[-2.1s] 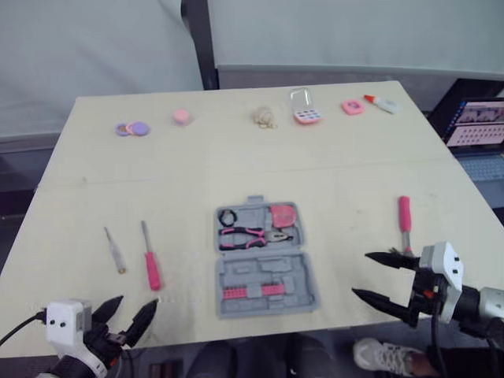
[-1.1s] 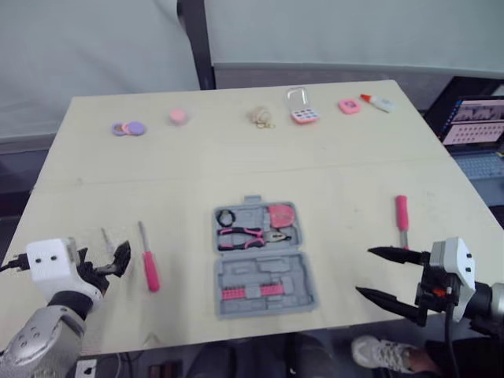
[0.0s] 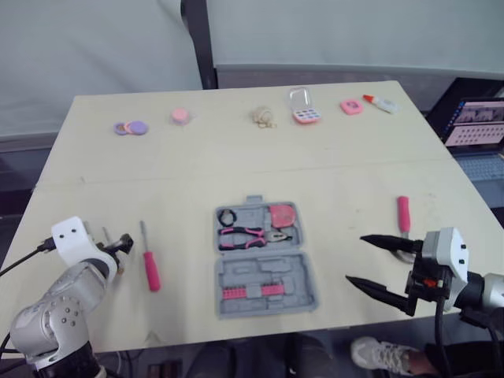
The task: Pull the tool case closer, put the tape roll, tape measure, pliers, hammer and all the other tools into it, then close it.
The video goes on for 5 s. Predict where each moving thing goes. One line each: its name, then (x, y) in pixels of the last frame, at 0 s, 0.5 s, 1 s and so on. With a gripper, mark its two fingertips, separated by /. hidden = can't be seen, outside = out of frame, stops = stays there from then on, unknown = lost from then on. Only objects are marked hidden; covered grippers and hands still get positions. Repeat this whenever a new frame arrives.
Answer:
clear tester screwdriver: (114, 252) (114, 252) (114, 252) (114, 247) (92, 231) (108, 228) (159, 241) (204, 252) (228, 255) (252, 258) (253, 260)
left gripper: (99, 243)/(128, 236) (103, 249)/(128, 244) (108, 254)/(132, 246) (112, 252)/(122, 249) (89, 236)/(97, 234) (108, 231)/(115, 232) (166, 240)/(170, 246) (215, 248)/(217, 258) (231, 250)/(232, 259) (247, 252)/(248, 260) (249, 256)/(251, 263)
right gripper: (360, 238)/(345, 276) (360, 243)/(346, 280) (361, 244)/(346, 281) (361, 244)/(346, 281) (362, 244)/(347, 281) (366, 248)/(351, 286) (372, 256)/(358, 296) (378, 263)/(363, 304) (380, 264)/(365, 305) (382, 265)/(367, 307) (383, 266)/(368, 308)

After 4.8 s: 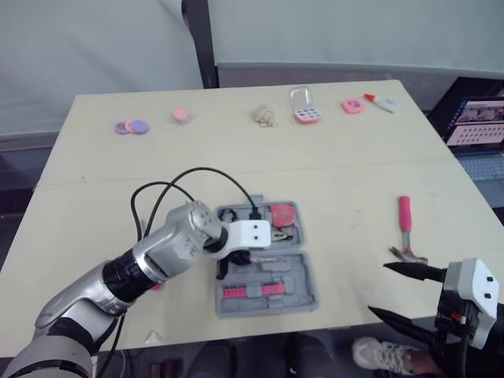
left gripper: (249, 256)/(250, 263) (249, 257)/(251, 262) (249, 258)/(250, 263) (248, 255)/(250, 265) (255, 244)/(257, 256) (261, 243)/(263, 247) (255, 252)/(257, 256) (253, 255)/(254, 258) (252, 256)/(254, 259) (255, 257)/(256, 260) (256, 259)/(258, 262)

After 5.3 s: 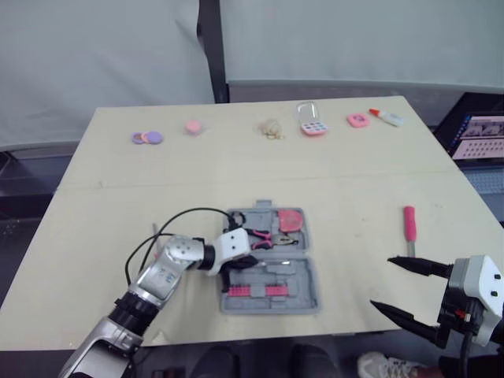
pink-handled hammer: (411, 241) (413, 243) (414, 244) (415, 243) (409, 234) (407, 232) (411, 233) (409, 231) stops
left gripper: (257, 260)/(258, 263) (259, 261)/(261, 264) (260, 261)/(262, 264) (256, 259)/(258, 262) (225, 250)/(229, 257) (165, 268)/(179, 295) (134, 305)/(155, 339) (187, 264)/(201, 312) (202, 261)/(213, 309) (206, 262)/(218, 311) (210, 263)/(223, 312)
right gripper: (387, 259)/(369, 300) (387, 259)/(370, 300) (387, 258)/(370, 298) (384, 257)/(368, 297) (372, 255)/(357, 295) (352, 269)/(339, 309) (354, 274)/(342, 314) (370, 271)/(350, 300) (406, 260)/(373, 275) (418, 249)/(388, 253) (429, 239)/(403, 231)

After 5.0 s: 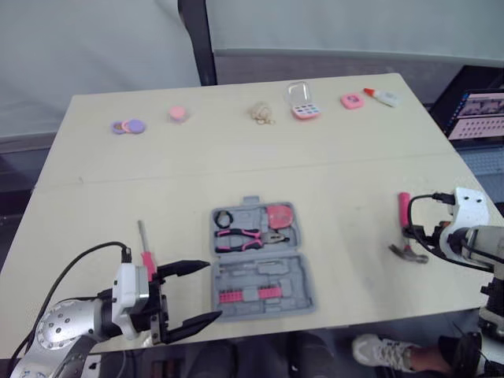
pink-handled hammer: (406, 228) (404, 227) (402, 225) (399, 225) (398, 224) (397, 224) (396, 226) (394, 228) (380, 227) (347, 232) (297, 264)
left gripper: (210, 263)/(223, 312) (214, 259)/(229, 306) (217, 255)/(236, 301) (218, 256)/(236, 302) (218, 256)/(236, 303) (209, 265)/(225, 313) (201, 276)/(216, 323) (199, 276)/(214, 324) (192, 264)/(206, 309) (181, 250)/(195, 291) (178, 252)/(190, 293)
right gripper: (429, 239)/(403, 231) (422, 240)/(397, 234) (415, 242)/(391, 236) (407, 240)/(394, 238) (404, 239)/(395, 240) (402, 241)/(392, 241) (400, 240)/(389, 239) (398, 235)/(388, 234) (388, 236)/(380, 238) (365, 243)/(360, 249) (327, 266)/(324, 272)

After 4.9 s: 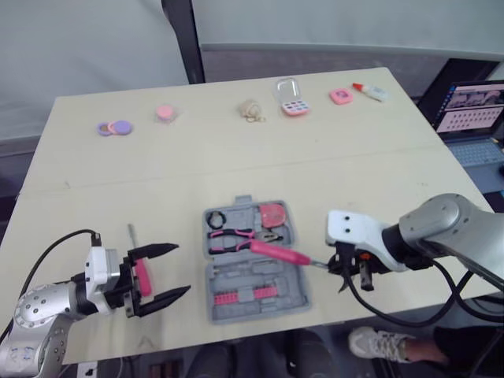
pink-handled hammer: (302, 260) (281, 269) (266, 269) (256, 277) stops
left gripper: (179, 246)/(191, 286) (172, 272)/(181, 317) (164, 284)/(173, 330) (164, 286)/(172, 333) (166, 286)/(172, 334) (167, 285)/(174, 332) (169, 283)/(177, 330) (169, 282)/(178, 329) (171, 281)/(180, 328) (173, 276)/(182, 321) (172, 272)/(181, 317)
right gripper: (332, 263)/(328, 269) (308, 266)/(306, 272) (289, 263)/(289, 269) (278, 270)/(279, 276) (275, 271)/(276, 277) (273, 272)/(274, 278) (271, 273)/(272, 280) (269, 272)/(271, 281) (261, 266)/(264, 277) (245, 266)/(245, 270) (239, 271)/(239, 275)

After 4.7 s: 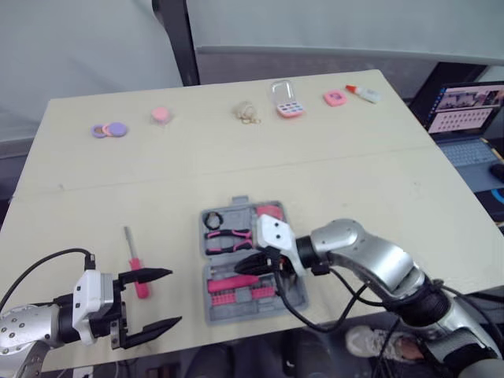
left gripper: (173, 272)/(182, 317) (171, 272)/(180, 317) (170, 275)/(180, 319) (170, 276)/(179, 321) (169, 277)/(179, 322) (169, 278)/(179, 323) (170, 274)/(180, 319) (166, 277)/(178, 319) (150, 293)/(167, 332) (136, 305)/(155, 341) (121, 303)/(149, 322)
right gripper: (235, 267)/(235, 271) (242, 274)/(242, 278) (247, 276)/(247, 280) (246, 277)/(246, 281) (245, 278)/(245, 282) (244, 280)/(244, 283) (245, 278)/(245, 282) (266, 281)/(266, 285) (313, 300)/(313, 303) (347, 305)/(344, 321) (357, 258)/(347, 299)

